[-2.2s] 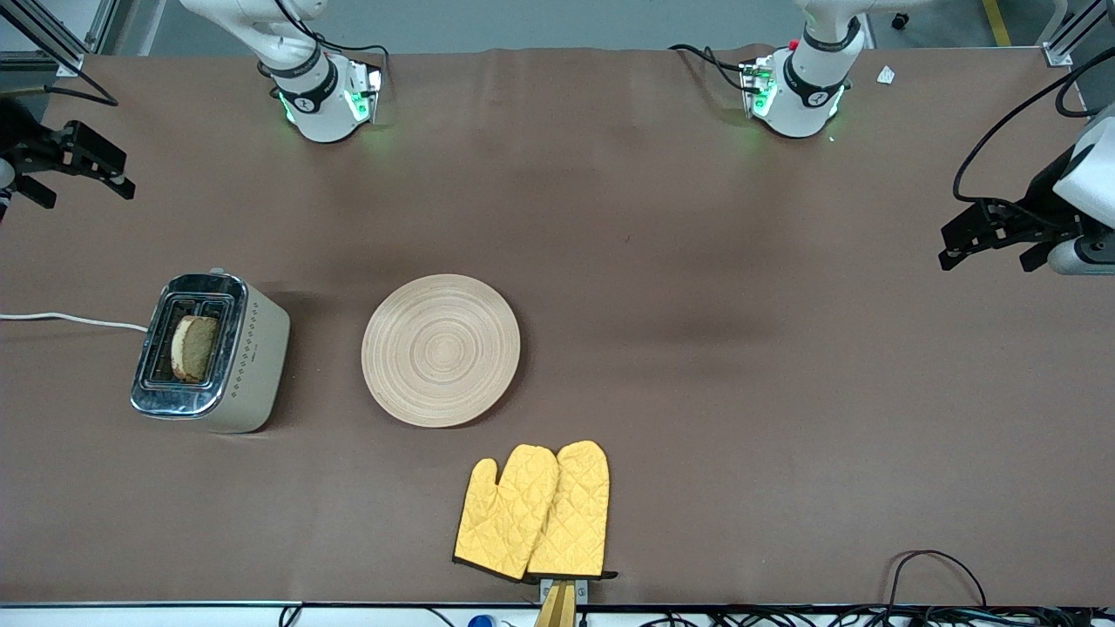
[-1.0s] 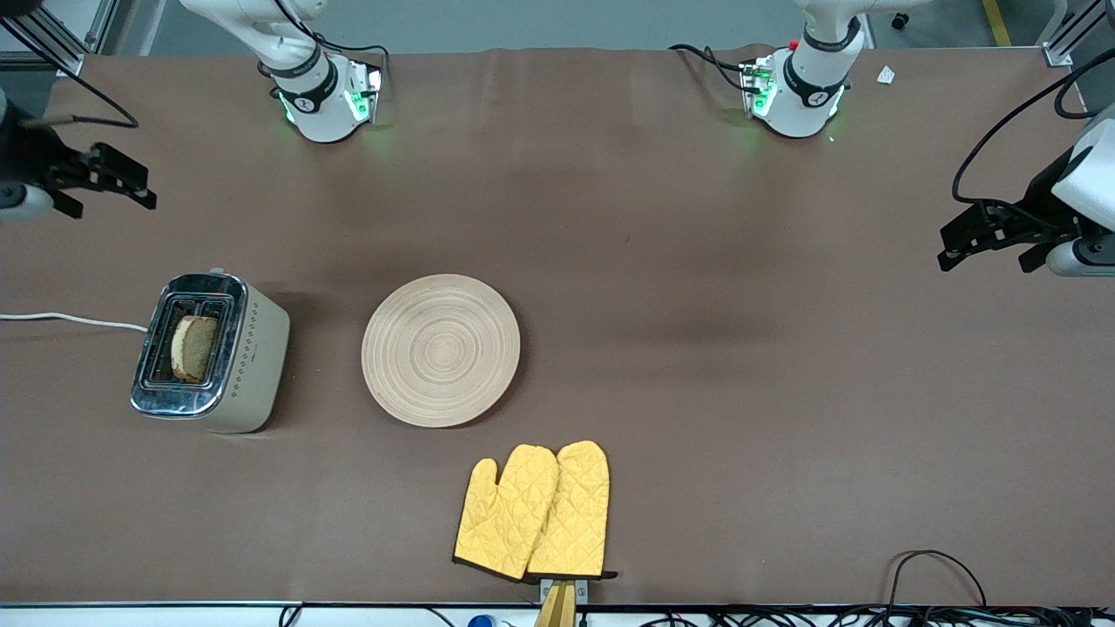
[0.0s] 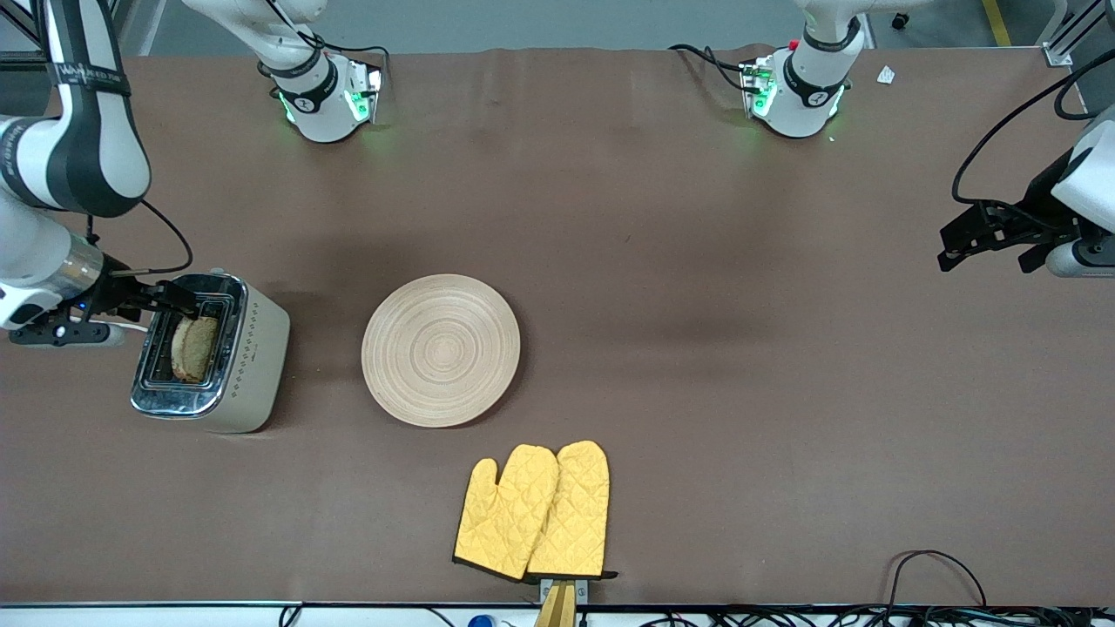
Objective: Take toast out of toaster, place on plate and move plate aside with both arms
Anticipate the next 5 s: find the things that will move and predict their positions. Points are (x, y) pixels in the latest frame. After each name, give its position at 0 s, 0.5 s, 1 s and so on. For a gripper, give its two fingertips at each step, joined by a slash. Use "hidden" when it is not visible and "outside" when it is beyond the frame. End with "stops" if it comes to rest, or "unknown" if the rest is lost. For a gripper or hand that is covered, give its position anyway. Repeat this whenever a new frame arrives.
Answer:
slice of toast: (193, 348) (193, 348) (190, 333) (187, 317) (269, 318) (377, 326) (443, 329) (448, 343) (440, 342) (431, 342) (425, 341)
robot's right gripper: (139, 316)/(193, 315) (171, 325)/(199, 324) (179, 324)/(185, 324) (155, 288)/(161, 288) (247, 279)/(253, 278) (358, 304)/(363, 304) (433, 297)/(438, 297) (429, 316)/(433, 316) (405, 318)/(409, 318) (384, 316)/(397, 316) (357, 314)/(398, 316)

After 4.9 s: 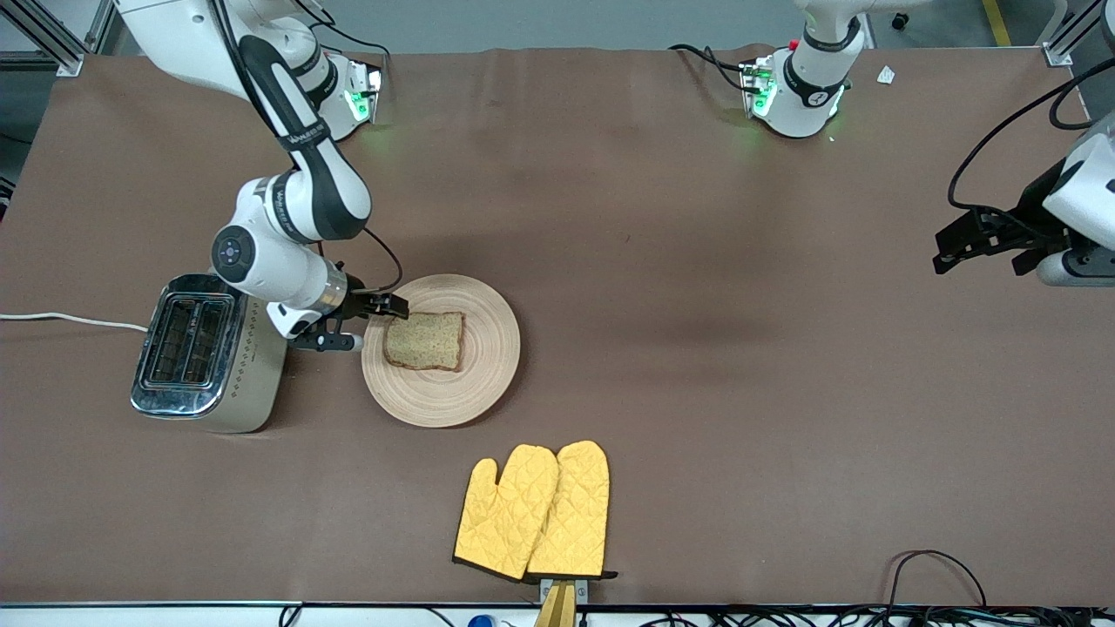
slice of toast: (425, 341) (425, 341) (425, 341) (425, 341) (425, 341) (425, 341) (424, 341) (450, 347) (552, 351) (690, 358) (729, 356)
round wooden plate: (441, 350) (441, 350) (441, 350) (441, 350) (441, 350) (441, 350) (439, 352) (466, 358) (569, 364) (711, 370) (750, 367)
robot's left gripper: (939, 268)/(1011, 268) (864, 260)/(922, 265) (693, 310)/(736, 317) (567, 343)/(601, 345) (507, 354)/(537, 356) (487, 349)/(515, 355) (495, 353)/(503, 355) (511, 365)/(514, 367) (635, 377)/(637, 378) (785, 383)/(786, 384) (833, 377)/(833, 378)
robot's right gripper: (367, 313)/(403, 314) (309, 308)/(355, 307) (197, 305)/(253, 304) (86, 254)/(151, 253) (59, 226)/(131, 225) (43, 224)/(119, 225) (29, 222)/(105, 225) (34, 223)/(110, 224) (49, 225)/(125, 224) stops

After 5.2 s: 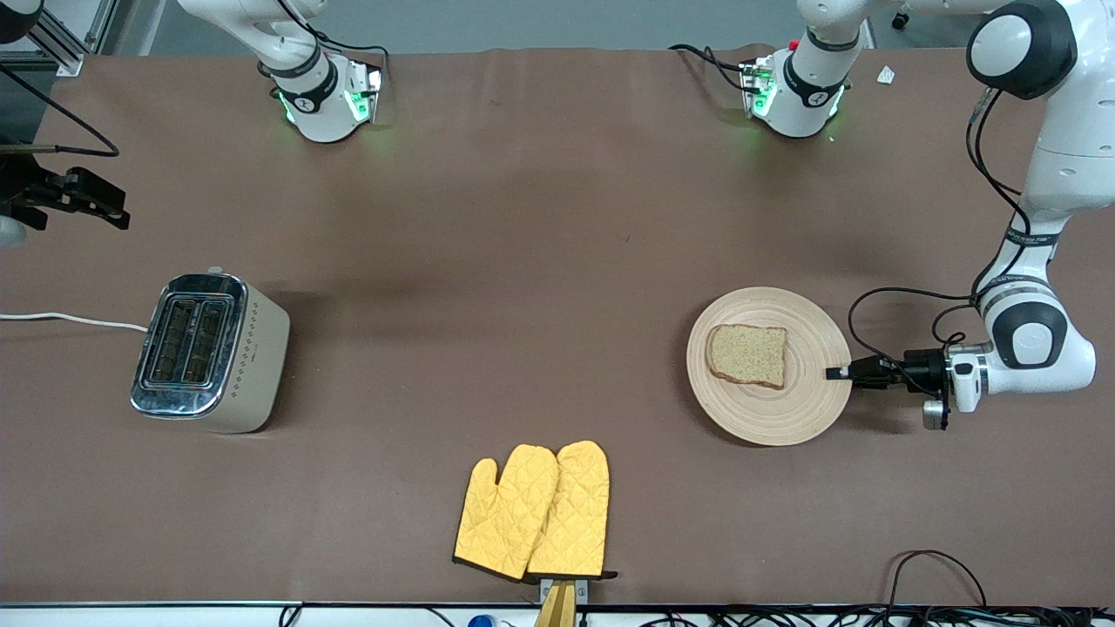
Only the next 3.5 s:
robot's left gripper: (828, 375)/(828, 376) (852, 375)/(857, 383) (928, 365)/(953, 382) (908, 342)/(958, 364) (923, 281)/(992, 302) (944, 275)/(1014, 294) (934, 253)/(1011, 266) (928, 228)/(1003, 238)

